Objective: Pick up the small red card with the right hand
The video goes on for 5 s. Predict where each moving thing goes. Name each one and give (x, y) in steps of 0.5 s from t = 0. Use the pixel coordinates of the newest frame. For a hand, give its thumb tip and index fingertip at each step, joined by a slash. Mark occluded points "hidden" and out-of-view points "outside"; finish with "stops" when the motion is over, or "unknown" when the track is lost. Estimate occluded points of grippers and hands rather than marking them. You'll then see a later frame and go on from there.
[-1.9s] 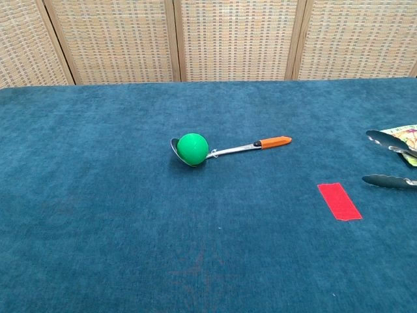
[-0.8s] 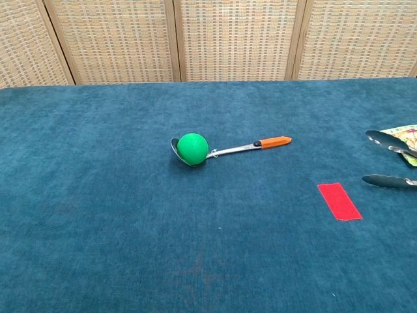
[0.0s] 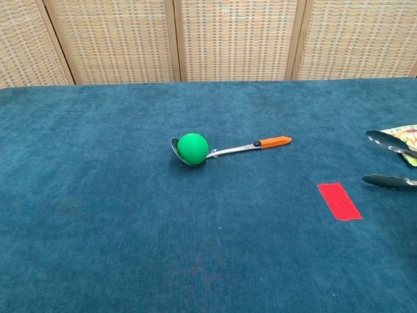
right robot hand: outside (392, 218)/(367, 132) (370, 222)/(348, 143) (357, 223)/(337, 151) (351, 224)/(332, 154) (346, 223)/(328, 155) (336, 214)/(318, 148) (338, 195)/(321, 128) (364, 211)/(344, 138) (359, 224)/(340, 155) (352, 222)/(336, 157)

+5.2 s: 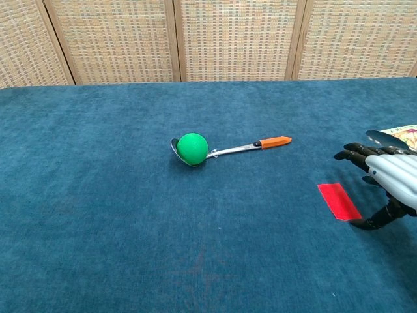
small red card: (339, 202) (338, 200) (338, 199) (337, 199) (337, 198) (337, 198) (336, 196) (335, 193) (333, 183) (337, 168) (354, 175)
right robot hand: (350, 222)/(335, 157) (346, 213)/(339, 173) (346, 213)/(344, 188) (343, 211)/(342, 191) (342, 209)/(343, 194) (342, 208)/(345, 197) (341, 205)/(345, 197) (340, 198)/(345, 193) (336, 182)/(343, 178) (332, 160)/(338, 156) outside

